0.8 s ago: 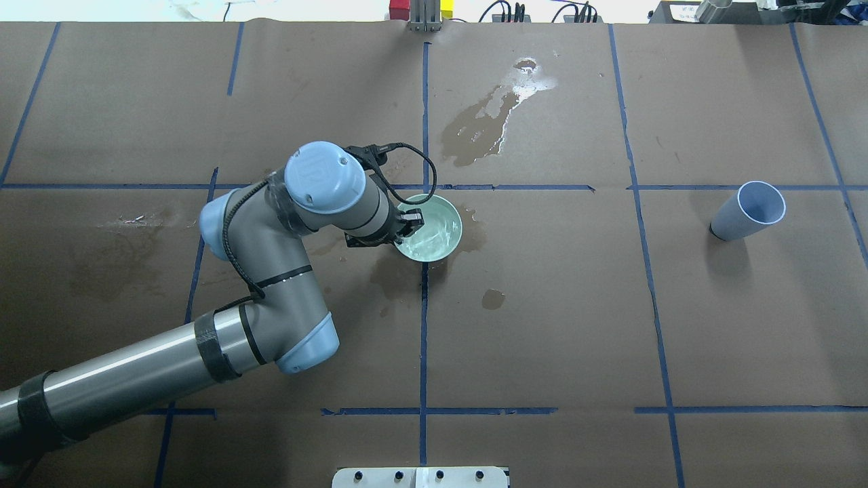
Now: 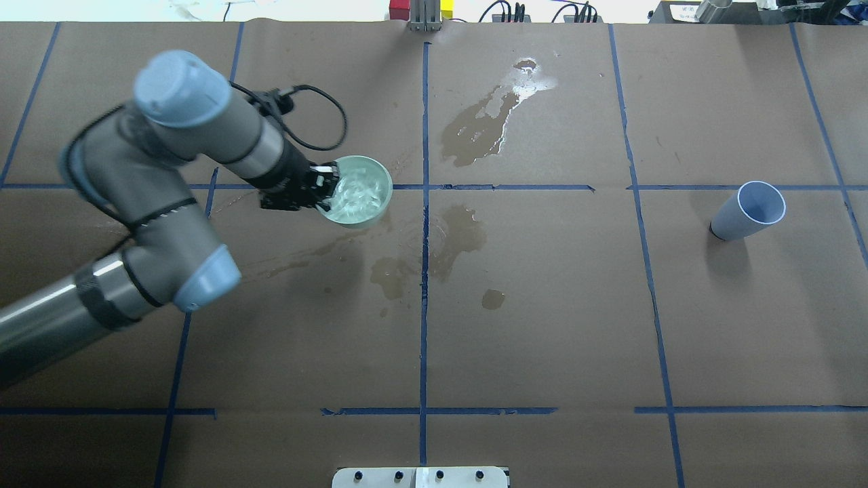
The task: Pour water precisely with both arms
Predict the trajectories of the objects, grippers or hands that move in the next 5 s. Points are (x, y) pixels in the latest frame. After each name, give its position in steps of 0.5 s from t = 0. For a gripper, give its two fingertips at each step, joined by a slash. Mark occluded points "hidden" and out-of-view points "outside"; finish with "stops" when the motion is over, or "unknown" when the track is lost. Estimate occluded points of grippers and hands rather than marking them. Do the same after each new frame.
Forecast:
light green bowl: (354, 191) (224, 192) (94, 193) (39, 204) (41, 215) (56, 225) (71, 236) (78, 242) stops
robot's left gripper: (314, 205)/(316, 205) (184, 187)/(186, 187) (52, 189)/(54, 189) (5, 215)/(7, 215) (9, 221)/(11, 221) (35, 233)/(37, 233) (44, 241)/(47, 241) (43, 244)/(55, 243) (29, 235)/(60, 235) outside/(9, 213) outside

